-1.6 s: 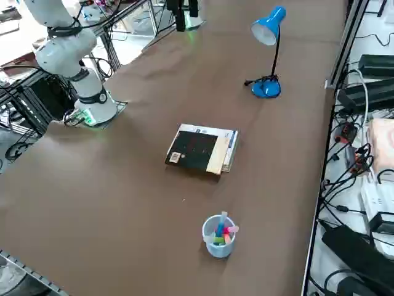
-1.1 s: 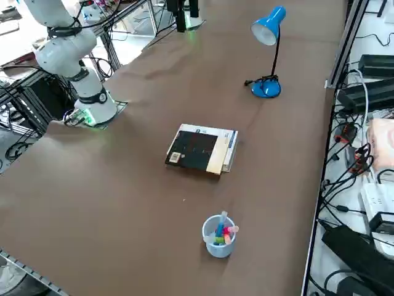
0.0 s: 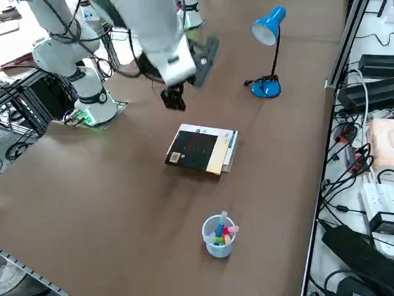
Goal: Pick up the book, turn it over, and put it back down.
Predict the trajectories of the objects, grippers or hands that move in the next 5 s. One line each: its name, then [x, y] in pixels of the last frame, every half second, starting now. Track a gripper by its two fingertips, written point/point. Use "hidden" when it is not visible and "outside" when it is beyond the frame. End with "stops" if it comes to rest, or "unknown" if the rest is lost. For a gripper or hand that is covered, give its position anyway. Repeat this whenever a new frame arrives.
gripper: [182, 110]/[193, 84] [189, 142]/[199, 115] [186, 163]/[190, 138] [187, 166]/[190, 147] [183, 173]/[185, 155] [187, 173]/[188, 154] [192, 173]/[192, 155] [197, 174]/[197, 155] [200, 174]/[200, 156] [204, 171]/[204, 154] [205, 170]/[205, 154]

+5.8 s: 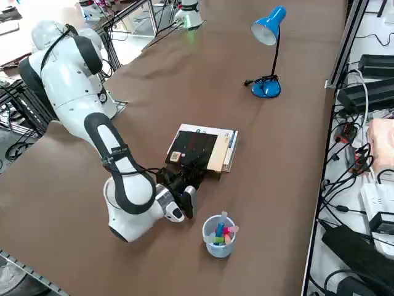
dark book with beige band: [198, 150] [199, 148] [198, 146] [192, 142] [184, 136] [176, 129] [186, 121] [195, 113] [198, 115] [197, 123] [200, 126]
gripper: [207, 167]/[206, 155] [207, 163]/[207, 158] [207, 159]/[207, 157] [201, 153]/[201, 151] [188, 138]/[188, 134] [195, 128]/[196, 124] [210, 112]/[210, 111] [219, 101]/[219, 102] [219, 105]/[219, 106] [216, 112]/[216, 114] [221, 108]/[221, 109]

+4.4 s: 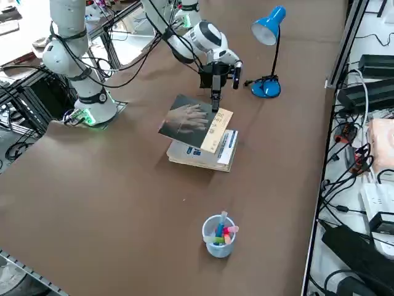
dark book with beige band: [196, 123] [199, 125] [203, 128] [206, 131] [204, 133] [203, 135] [202, 137] stops
gripper: [216, 112]/[216, 113] [220, 107]/[220, 109] [223, 114]/[223, 115] [222, 117]/[222, 119] [219, 120]/[219, 122] [219, 123]/[219, 125] [219, 124]/[219, 126] [218, 126]/[218, 128] [218, 126]/[218, 128] [218, 127]/[218, 129] [218, 123]/[219, 131]

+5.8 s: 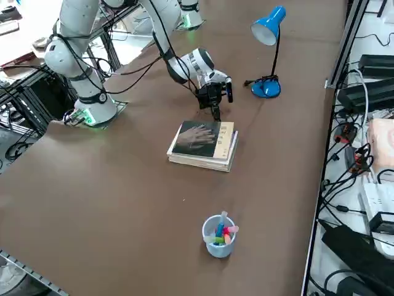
gripper: [218, 115]/[221, 130] [219, 113]/[223, 126] [218, 119]/[223, 129] [217, 119]/[222, 127] [217, 121]/[223, 127] [219, 125]/[225, 127] [215, 125]/[221, 126] [213, 125]/[220, 125] [211, 127]/[219, 126] [216, 123]/[225, 122] [220, 117]/[228, 114]

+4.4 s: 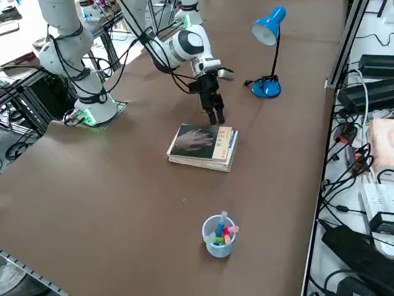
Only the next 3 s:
gripper: [215, 124]/[223, 123] [219, 119]/[228, 116] [217, 105]/[225, 102] [214, 81]/[219, 75] [208, 61]/[216, 49] [198, 42]/[208, 28] [180, 37]/[192, 23]

